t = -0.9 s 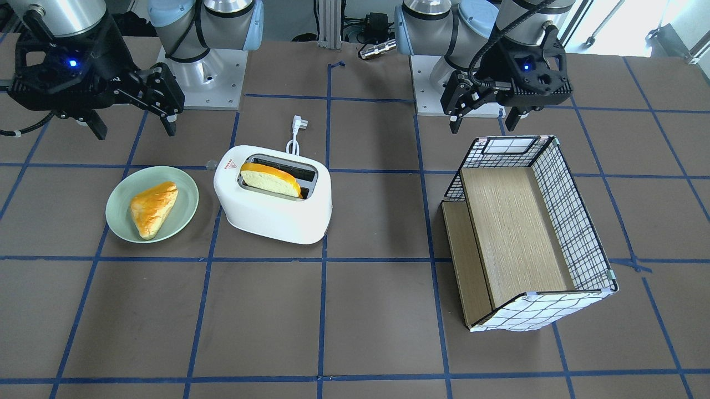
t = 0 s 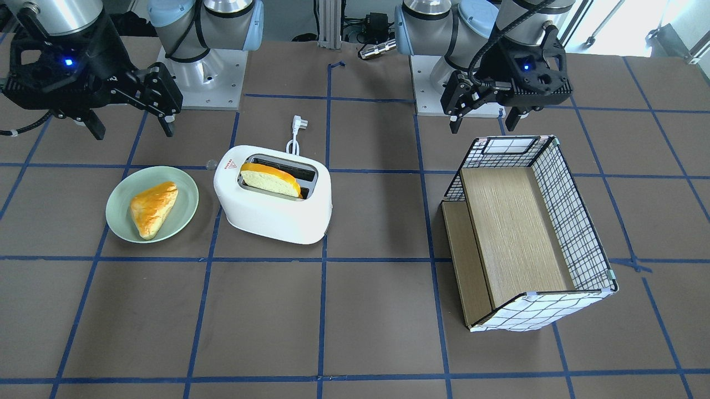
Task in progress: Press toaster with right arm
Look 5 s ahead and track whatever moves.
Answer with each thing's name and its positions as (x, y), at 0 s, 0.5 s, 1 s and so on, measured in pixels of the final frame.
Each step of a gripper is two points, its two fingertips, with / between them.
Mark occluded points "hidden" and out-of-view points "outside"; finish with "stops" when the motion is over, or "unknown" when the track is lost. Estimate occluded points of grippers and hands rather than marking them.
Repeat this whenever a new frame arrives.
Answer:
robot's right gripper: (170, 136)/(107, 137) (175, 140)/(115, 143) (168, 148)/(146, 147) (190, 152)/(190, 152) (206, 157)/(206, 157) (212, 160)/(212, 160) (206, 160)/(206, 160) (209, 161)/(209, 161) (210, 163)/(210, 163) (211, 170)/(211, 170) (214, 175)/(214, 175)

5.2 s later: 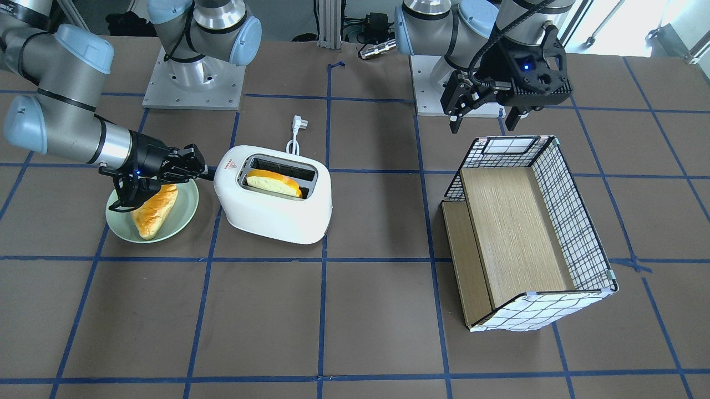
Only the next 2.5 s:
robot's right gripper: (215, 176)/(215, 176) (215, 179)/(215, 180) (211, 181)/(211, 181) (170, 171)/(170, 171) (160, 147)/(160, 147) (184, 155)/(160, 154)

